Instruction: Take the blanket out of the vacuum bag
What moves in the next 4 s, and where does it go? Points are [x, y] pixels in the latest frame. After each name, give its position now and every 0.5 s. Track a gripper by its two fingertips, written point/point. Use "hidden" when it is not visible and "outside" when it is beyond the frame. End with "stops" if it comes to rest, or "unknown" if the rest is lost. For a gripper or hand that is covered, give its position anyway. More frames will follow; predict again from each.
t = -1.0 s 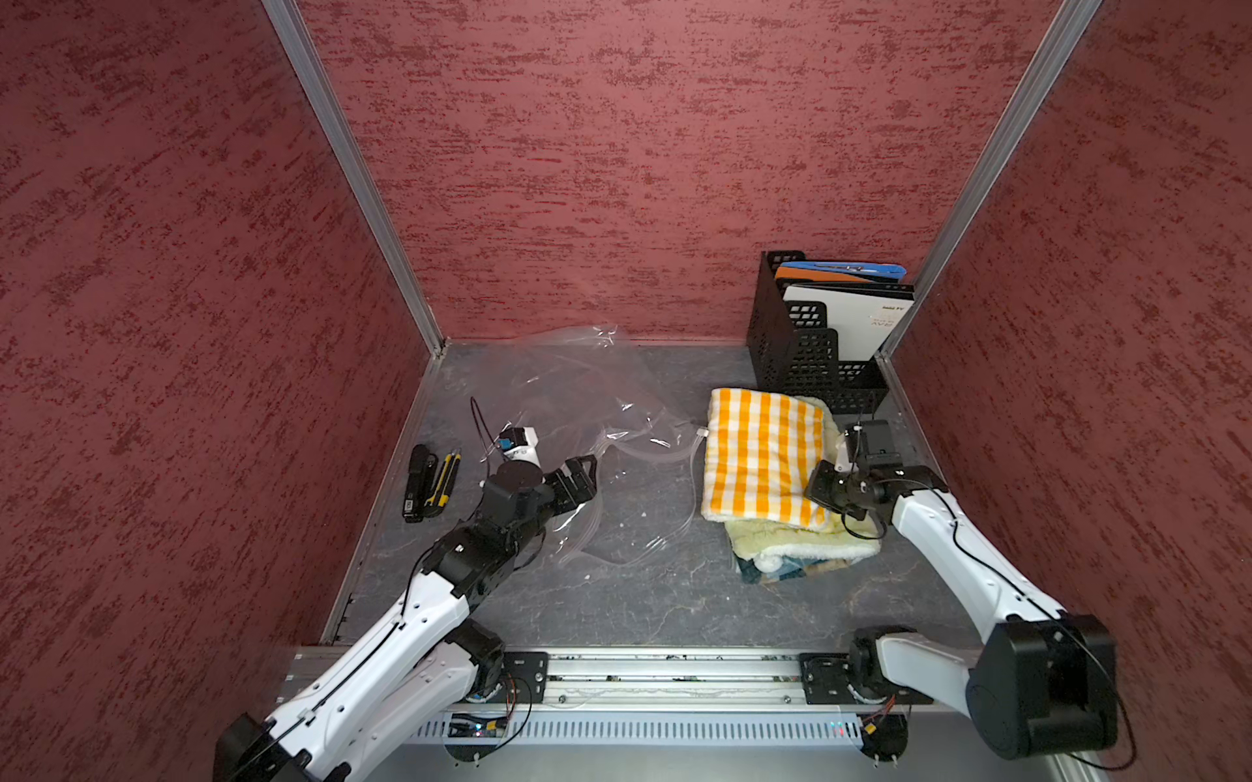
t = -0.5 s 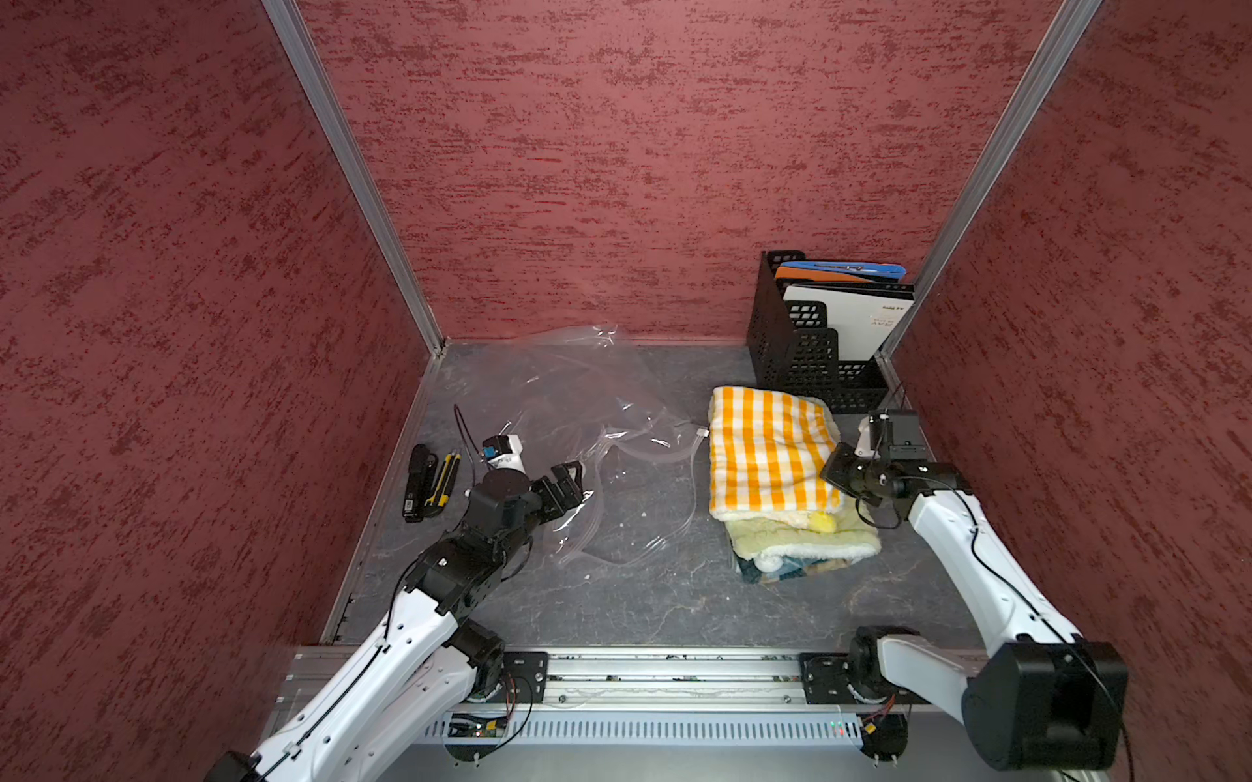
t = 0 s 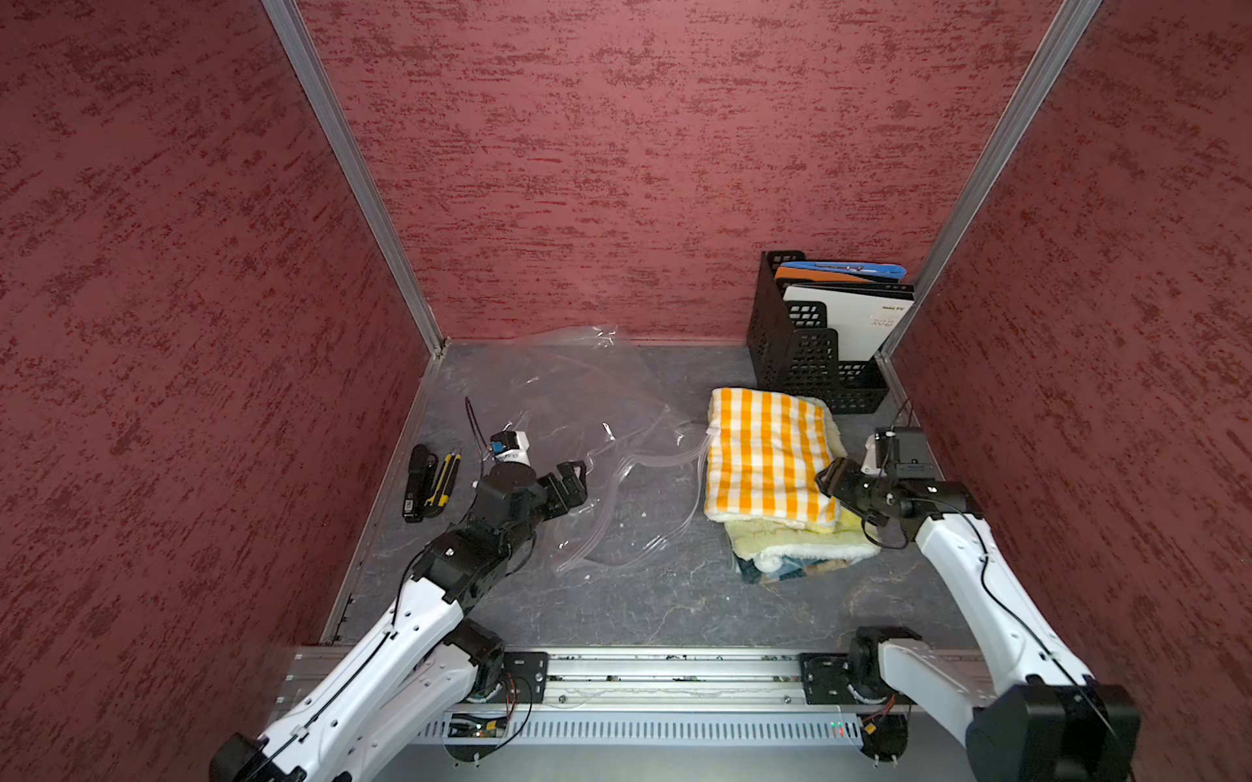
robot's left gripper: [539, 481]/[583, 465] [513, 430]/[566, 419] [459, 430]/[511, 418] [474, 457]/[522, 449] [482, 431]/[529, 426] stops
robot's right gripper: [820, 478]/[848, 496] [840, 395]/[882, 418] [841, 400]/[892, 409] [818, 425]/[866, 430] [809, 431]/[857, 432] [794, 446]/[839, 445] [794, 430]/[839, 430] [793, 431]/[839, 430] unknown

